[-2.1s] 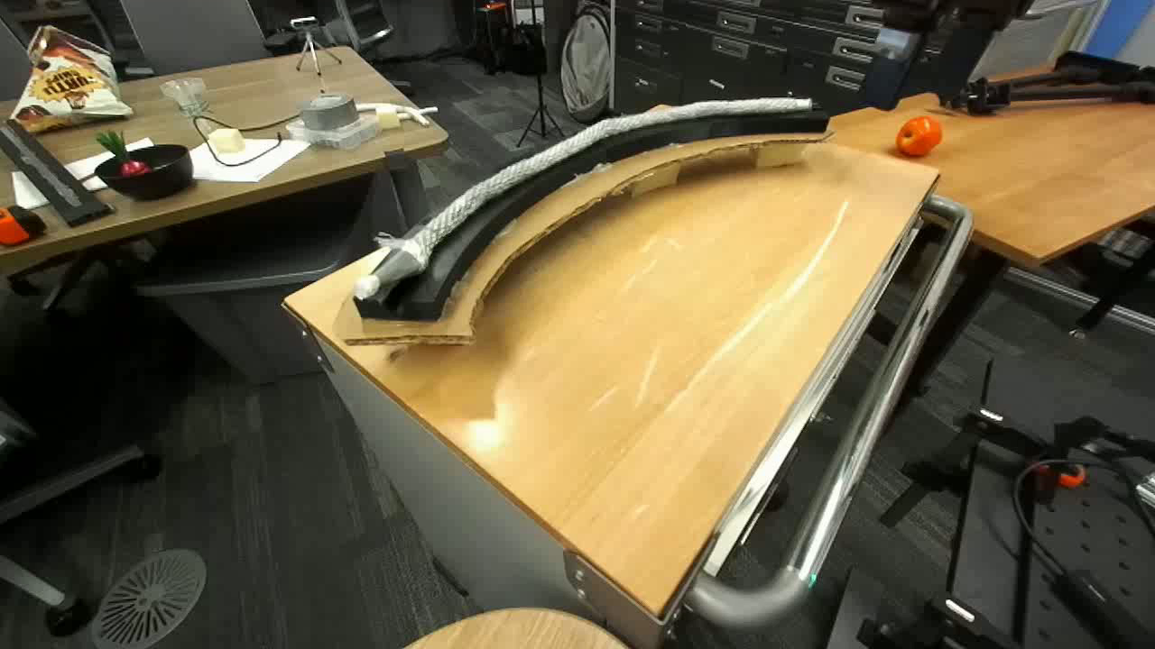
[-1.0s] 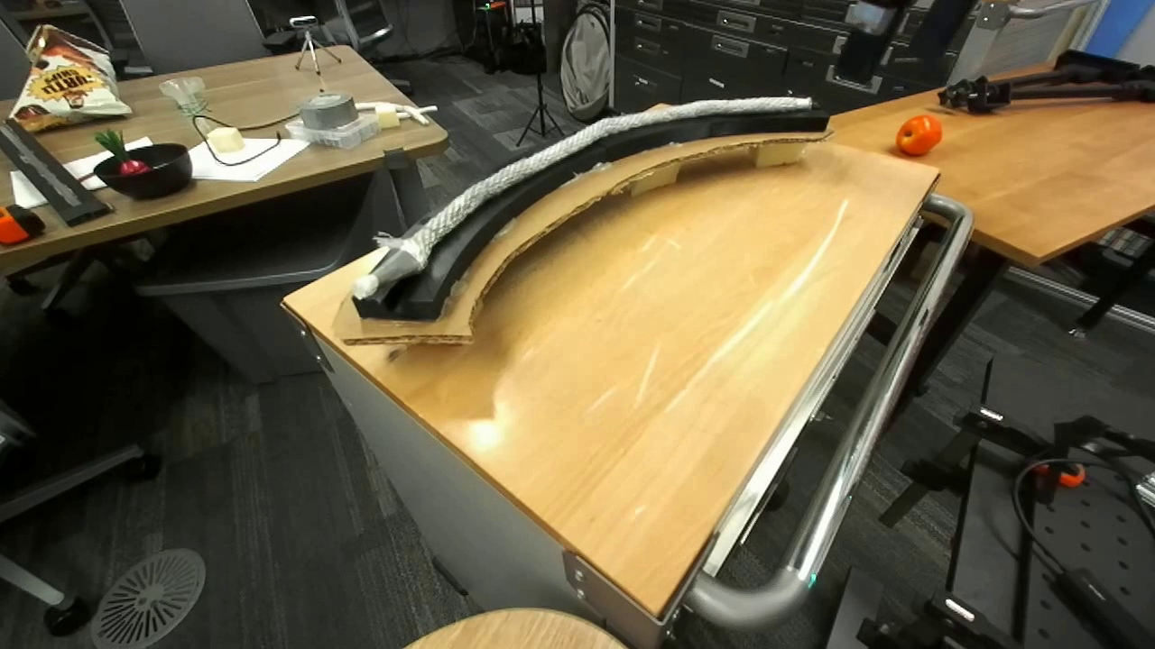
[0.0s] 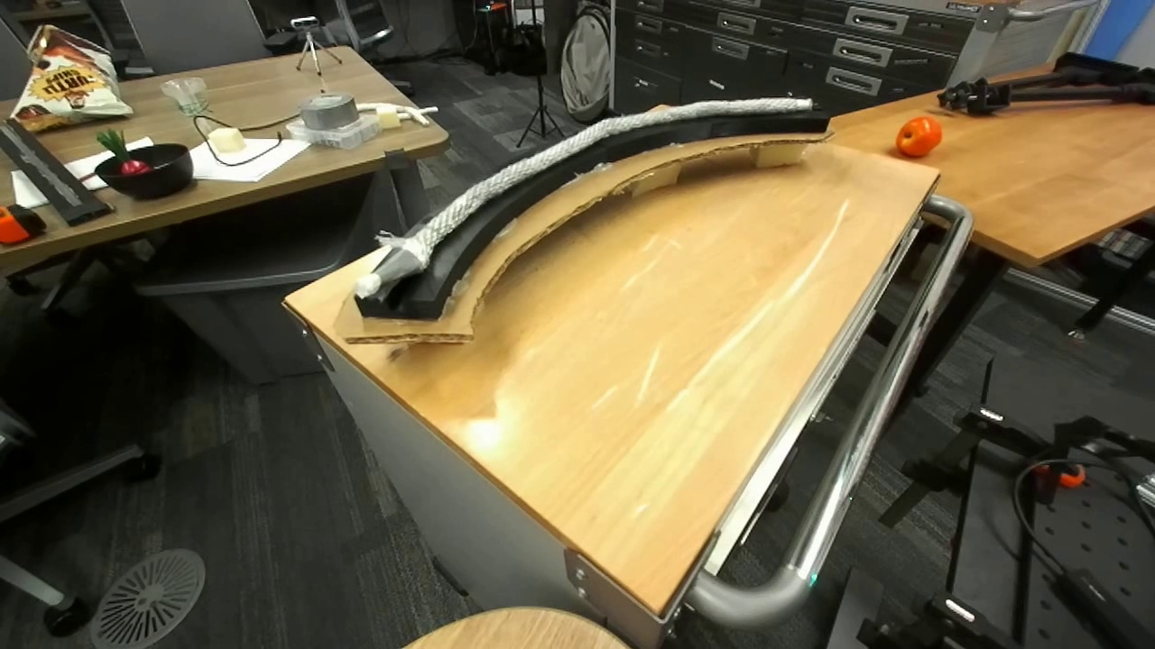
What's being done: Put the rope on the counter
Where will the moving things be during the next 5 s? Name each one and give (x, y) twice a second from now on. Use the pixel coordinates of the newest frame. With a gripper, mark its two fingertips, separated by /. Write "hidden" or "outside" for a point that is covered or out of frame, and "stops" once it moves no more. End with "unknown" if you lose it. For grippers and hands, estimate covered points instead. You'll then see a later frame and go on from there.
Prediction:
gripper: outside outside outside outside outside outside outside outside outside outside (358, 85)/(447, 124)

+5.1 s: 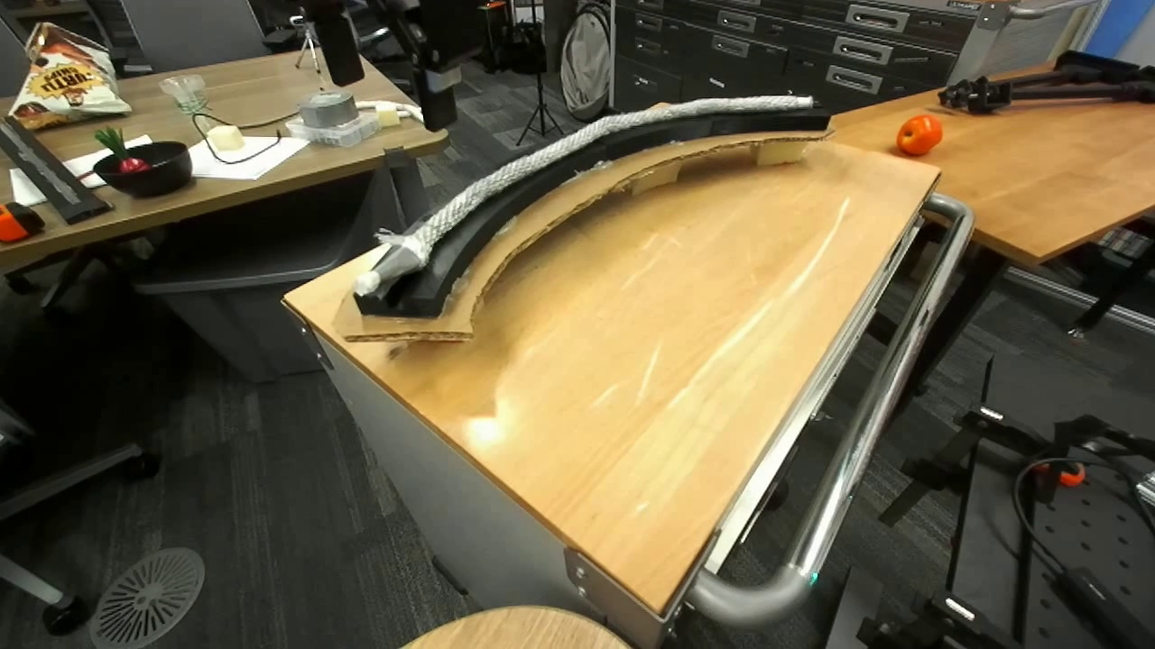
white braided rope: (538, 162) (538, 162) (538, 162) (538, 162) (544, 159) (574, 155) (585, 201) (587, 212) stops
gripper: (353, 85)/(441, 126) (364, 122)/(447, 161) (382, 265)/(443, 292) (375, 285)/(391, 293) (376, 282)/(379, 283) (479, 256)/(482, 258) (533, 354)/(535, 356) (518, 341)/(537, 364) (575, 175)/(635, 242) (609, 149)/(675, 221) (745, 58)/(780, 115)

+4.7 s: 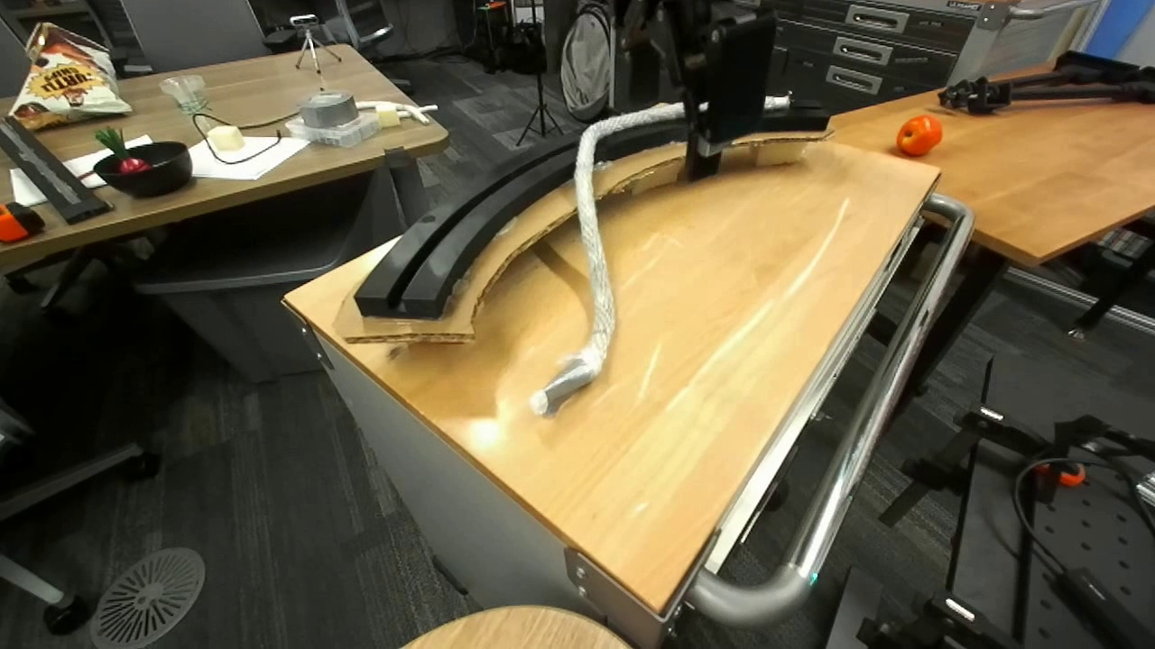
white braided rope: (588, 220) (588, 220) (588, 220) (588, 220) (588, 220) (588, 220) (588, 220) (593, 221) (597, 223) (597, 225) (646, 222)
gripper: (644, 105)/(698, 174) (784, 76)/(816, 124) (799, 77)/(859, 117) (812, 63)/(895, 87) (790, 39)/(826, 83) (792, 61)/(804, 106) (765, 70)/(772, 111) (754, 88)/(759, 120) (751, 106)/(752, 114) (753, 111)/(755, 116) (853, 71)/(857, 75)

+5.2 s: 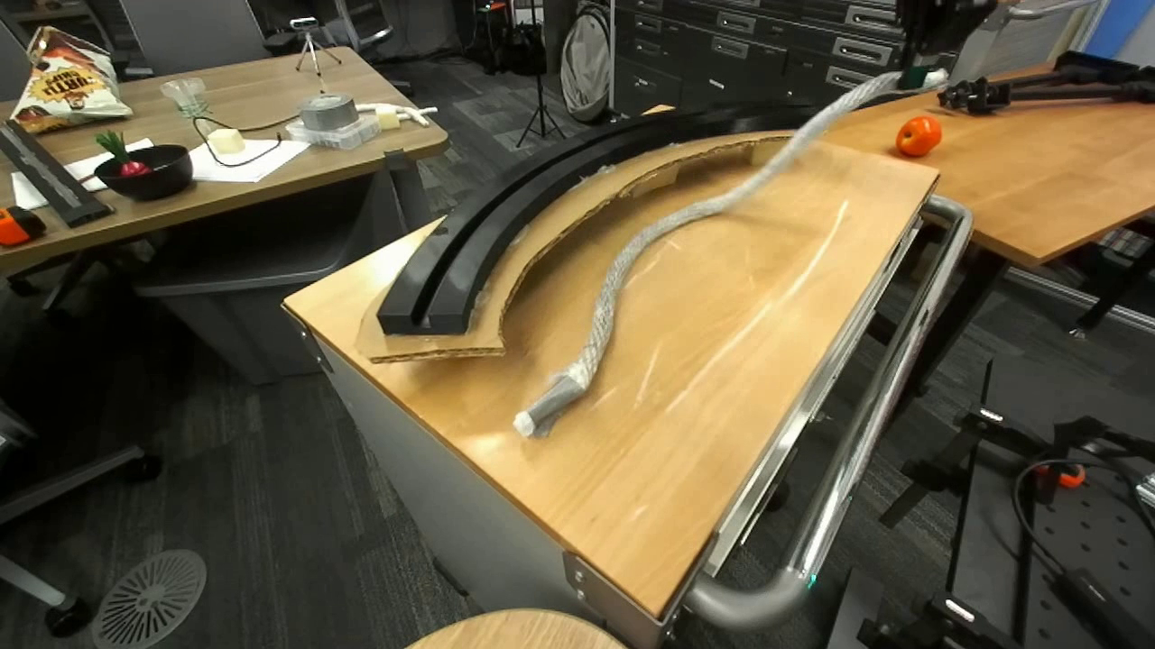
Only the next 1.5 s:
white braided rope: (675, 220) (658, 218) (643, 216) (643, 216)
gripper: (902, 84)/(906, 88) (874, 150)/(879, 153) (858, 150)/(879, 164) outside/(1029, 18)

